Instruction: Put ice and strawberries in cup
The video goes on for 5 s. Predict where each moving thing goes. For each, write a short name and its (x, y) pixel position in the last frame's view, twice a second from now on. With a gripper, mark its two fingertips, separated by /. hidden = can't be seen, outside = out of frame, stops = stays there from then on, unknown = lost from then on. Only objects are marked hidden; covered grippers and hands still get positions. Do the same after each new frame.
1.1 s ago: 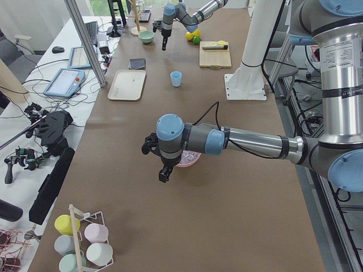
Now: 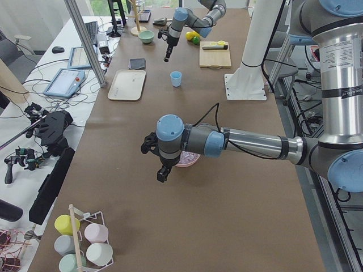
robot's left gripper: (164, 179)/(175, 162) (164, 179)/(175, 162) (164, 179)/(175, 162) (165, 181)/(175, 164) (169, 187)/(178, 170) (176, 198)/(182, 178) (177, 200)/(183, 180) stops
robot's right gripper: (167, 64)/(168, 62) (174, 71)/(174, 69) (177, 74)/(177, 71) (176, 74)/(178, 68) (170, 64)/(173, 58) (164, 50)/(167, 45) (165, 27)/(165, 22) (174, 10)/(172, 5) (181, 3)/outside (188, 2)/outside (191, 3)/outside

